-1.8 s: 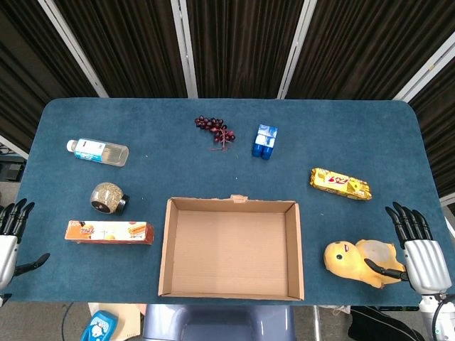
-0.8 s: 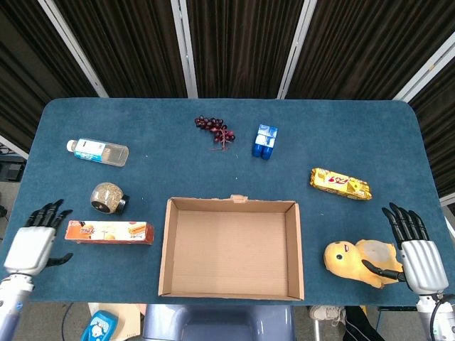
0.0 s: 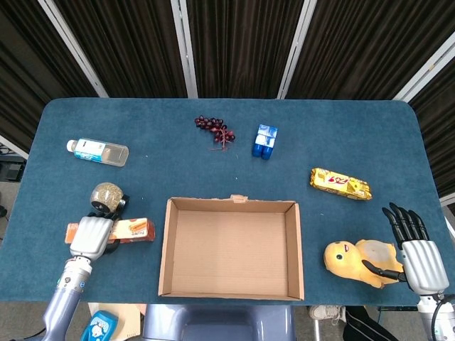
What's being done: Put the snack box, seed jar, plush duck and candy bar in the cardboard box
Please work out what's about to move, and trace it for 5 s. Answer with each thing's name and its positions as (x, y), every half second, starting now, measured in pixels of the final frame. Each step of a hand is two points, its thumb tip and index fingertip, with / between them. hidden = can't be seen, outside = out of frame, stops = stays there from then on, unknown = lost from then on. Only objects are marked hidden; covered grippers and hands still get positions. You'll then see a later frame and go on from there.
orange and white snack box: (110, 232) (123, 222) (177, 222) (234, 233) stops
seed jar with black lid: (109, 198) (109, 198) (109, 198) (109, 198) (109, 198) (109, 198) (109, 198) (110, 197) (120, 193) (147, 190) (199, 235)
left robot hand: (119, 241)/(118, 213) (133, 232)/(134, 201) (179, 236)/(186, 200) (212, 249)/(230, 198) (149, 227)/(158, 173) (83, 216)/(83, 167) (92, 215)/(95, 174) (105, 215)/(107, 178) (116, 209)/(117, 174) (142, 208)/(146, 168) (188, 249)/(200, 210)

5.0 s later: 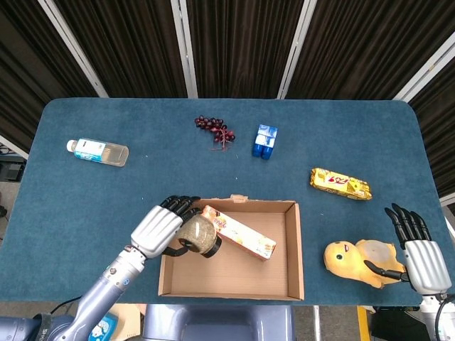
seed jar with black lid: (199, 235) (205, 245) (205, 245) (205, 245) (205, 245) (205, 245) (205, 245) (205, 245) (205, 245) hidden hidden
yellow plush duck: (364, 262) (364, 262) (364, 262) (363, 262) (363, 262) (358, 262) (355, 246) (311, 247) (242, 252) (229, 245) (221, 240)
left robot hand: (188, 249)/(200, 210) (154, 245)/(166, 193) (98, 247)/(96, 194) (74, 252)/(66, 199) (76, 252)/(67, 198) (76, 251)/(66, 196) (75, 250)/(65, 195) (74, 248)/(63, 193) (70, 243)/(55, 188) stops
right robot hand: (364, 261)/(385, 208) (366, 263)/(385, 210) (362, 277)/(375, 222) (354, 282)/(364, 230) (346, 276)/(356, 232) (342, 262)/(357, 235) (337, 245)/(354, 215) (297, 253)/(306, 215) (233, 267)/(235, 227) (265, 226)/(271, 172) (307, 197)/(318, 141)

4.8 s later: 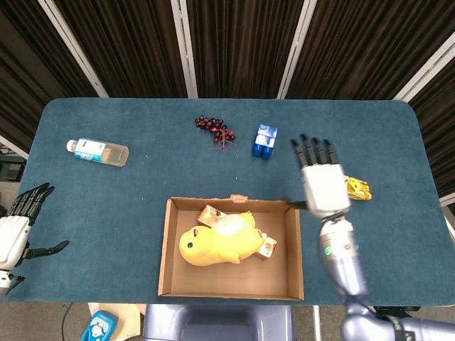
gold-wrapped candy bar: (341, 184) (341, 184) (341, 184) (341, 184) (336, 179) (322, 170) (293, 205) (274, 253) (255, 262) (249, 269) (265, 280)
right robot hand: (284, 201)/(292, 140) (340, 190)/(357, 143) (344, 199)/(358, 166) (343, 197)/(356, 171) (337, 191)/(351, 168) (322, 182)/(337, 159) (297, 219)/(305, 186) (284, 265)/(286, 225) (267, 272)/(265, 228) (263, 268)/(254, 216) (272, 248)/(268, 189)

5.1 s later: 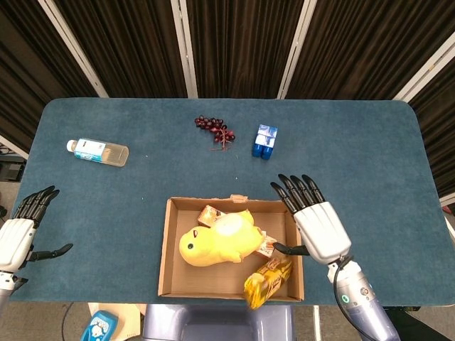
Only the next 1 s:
gold-wrapped candy bar: (268, 282) (259, 280) (250, 277)
right robot hand: (274, 244)/(271, 183) (312, 249)/(319, 191) (351, 253)/(367, 199)

